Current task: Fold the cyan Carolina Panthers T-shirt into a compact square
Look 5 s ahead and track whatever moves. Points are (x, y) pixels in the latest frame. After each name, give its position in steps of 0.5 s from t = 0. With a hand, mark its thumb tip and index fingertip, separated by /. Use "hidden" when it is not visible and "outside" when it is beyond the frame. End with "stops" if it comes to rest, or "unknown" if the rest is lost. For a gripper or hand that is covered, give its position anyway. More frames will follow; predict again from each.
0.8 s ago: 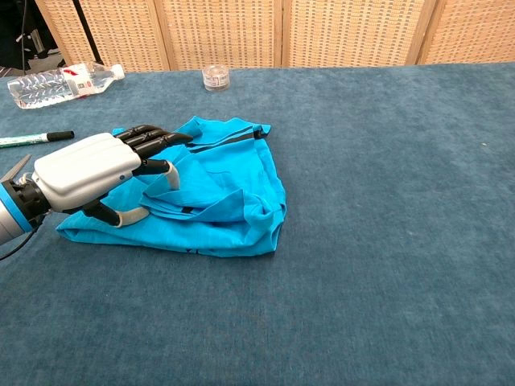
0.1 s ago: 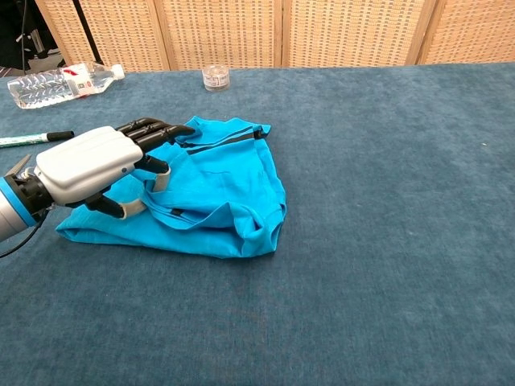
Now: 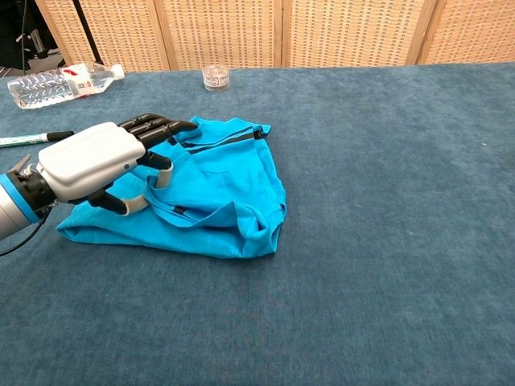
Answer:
white and black robot hand: (148, 200)/(160, 187) (156, 188)/(171, 173) (146, 186)/(162, 172) (156, 175)/(173, 162) (183, 159)/(199, 147) (209, 145)/(226, 133) (235, 138)/(252, 126) (251, 135)/(268, 123) (263, 133)/(279, 120) (274, 137)/(295, 116) (265, 141)/(313, 84)

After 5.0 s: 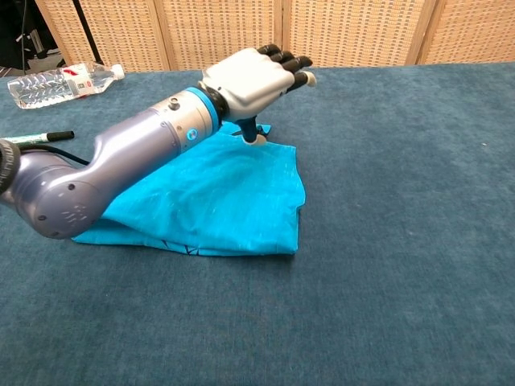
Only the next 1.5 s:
white and black robot hand: (265, 141)/(313, 84) (201, 114)/(243, 35) (57, 106)/(75, 9) outside

